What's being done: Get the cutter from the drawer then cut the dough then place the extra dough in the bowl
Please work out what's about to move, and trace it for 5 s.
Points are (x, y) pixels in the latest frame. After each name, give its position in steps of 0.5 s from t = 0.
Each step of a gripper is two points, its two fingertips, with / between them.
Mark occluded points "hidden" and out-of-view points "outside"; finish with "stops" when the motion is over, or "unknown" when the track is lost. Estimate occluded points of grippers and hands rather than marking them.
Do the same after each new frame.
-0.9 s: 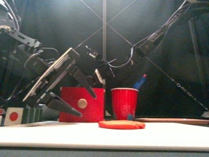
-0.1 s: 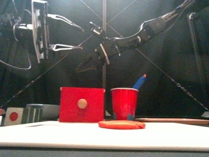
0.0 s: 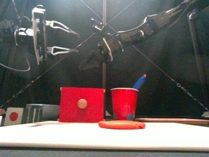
metal padlock: hidden hidden hidden hidden hidden hidden hidden hidden hidden (81, 89) (106, 90)
robot's left gripper: (72, 50)/(73, 32) (64, 48)/(67, 37) (60, 47)/(63, 37) (59, 49)/(62, 40) (57, 52)/(61, 43) (57, 54)/(61, 45) (56, 55)/(60, 46) (55, 56)/(60, 47) (55, 57)/(60, 48) (55, 58)/(60, 49) (54, 60)/(60, 51)
robot's right gripper: (81, 61)/(81, 61) (88, 67)/(89, 68) (86, 78)/(87, 78) (83, 83)/(85, 83) (84, 85)/(86, 84) (84, 84)/(86, 84) (84, 84)/(85, 84) (82, 87)/(83, 86) (83, 88)/(84, 88) (82, 86)/(83, 86) (88, 48)/(89, 49)

